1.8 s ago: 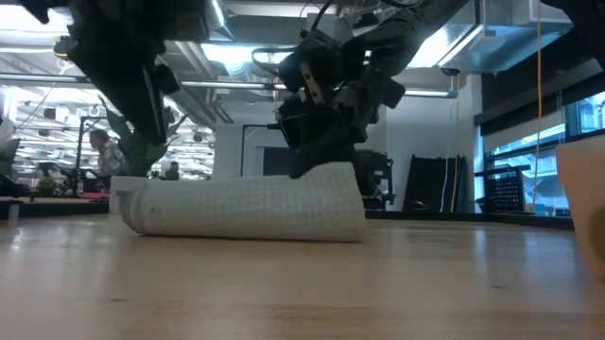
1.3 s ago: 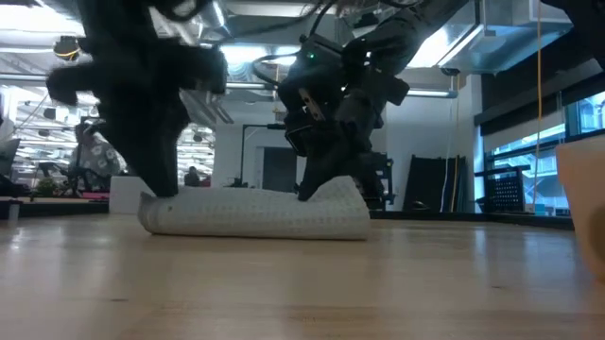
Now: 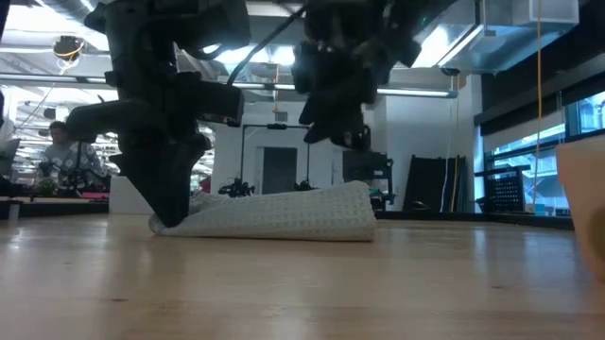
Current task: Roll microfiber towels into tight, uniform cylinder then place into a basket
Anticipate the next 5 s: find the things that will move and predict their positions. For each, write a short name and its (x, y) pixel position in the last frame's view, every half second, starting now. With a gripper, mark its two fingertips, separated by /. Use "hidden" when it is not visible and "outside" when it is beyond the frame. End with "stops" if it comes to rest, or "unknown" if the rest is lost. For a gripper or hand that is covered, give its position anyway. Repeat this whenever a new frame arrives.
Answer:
robot's left gripper: (182, 226)/(176, 230) (181, 227)/(175, 230) (179, 215)/(173, 216) (176, 134)/(170, 130) (174, 59)/(169, 52) (161, 57)/(155, 49) stops
robot's right gripper: (303, 120)/(307, 138) (319, 191)/(322, 199) (333, 218)/(334, 223) (328, 180)/(330, 188) (303, 114)/(305, 126) (298, 104)/(299, 116) (294, 100)/(295, 113) (278, 85)/(280, 99) (276, 83)/(279, 103) (284, 73)/(293, 113) (275, 133)/(286, 164)

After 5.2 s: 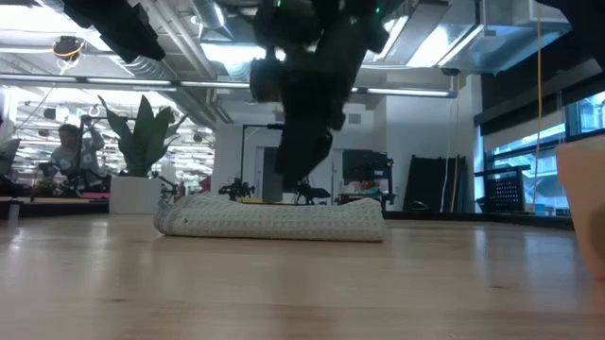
rolled white microfiber towel: (269, 219) (269, 219) (269, 220) (260, 219) (251, 219) (249, 219) (250, 218) (256, 164) (300, 89) (354, 11) hidden
robot's left gripper: (162, 56)/(156, 48) (163, 55)/(157, 47) (163, 54)/(157, 46) (163, 54)/(157, 46) (163, 54)/(157, 46) (163, 54)/(157, 47) (163, 55)/(157, 47) (163, 54)/(157, 47) (163, 54)/(157, 46) (180, 22)/(174, 11) outside
robot's right gripper: (278, 164)/(284, 185) (278, 195)/(282, 211) (277, 212)/(282, 227) (272, 233)/(275, 238) (265, 236)/(266, 237) (263, 235)/(265, 238) (264, 236)/(265, 237) (274, 183)/(274, 186) (297, 82)/(296, 88) outside outside

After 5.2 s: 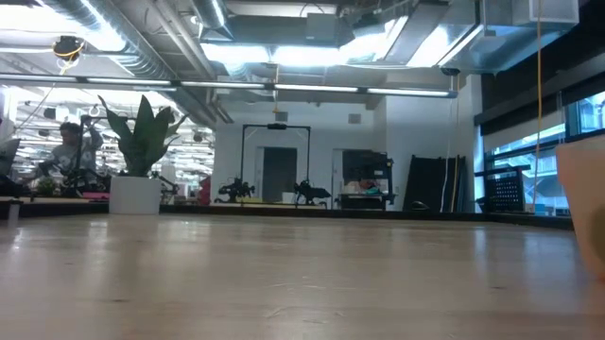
robot's right gripper: outside outside outside outside outside outside outside outside outside outside (489, 37)/(488, 38)

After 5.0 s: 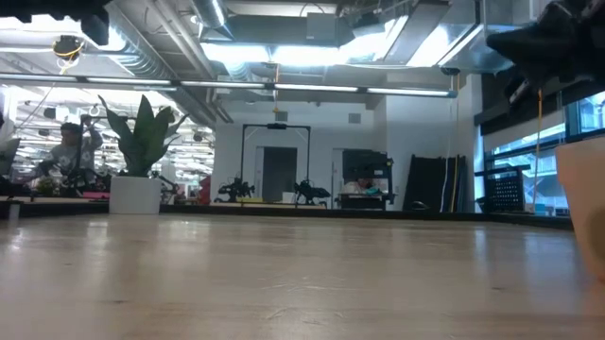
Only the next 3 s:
robot's left gripper: outside (140, 35)/(140, 35) (144, 61)/(144, 61) stops
robot's right gripper: (489, 37)/(488, 38) (487, 55)/(486, 56) (474, 68)/(474, 69) (474, 76)/(473, 77) stops

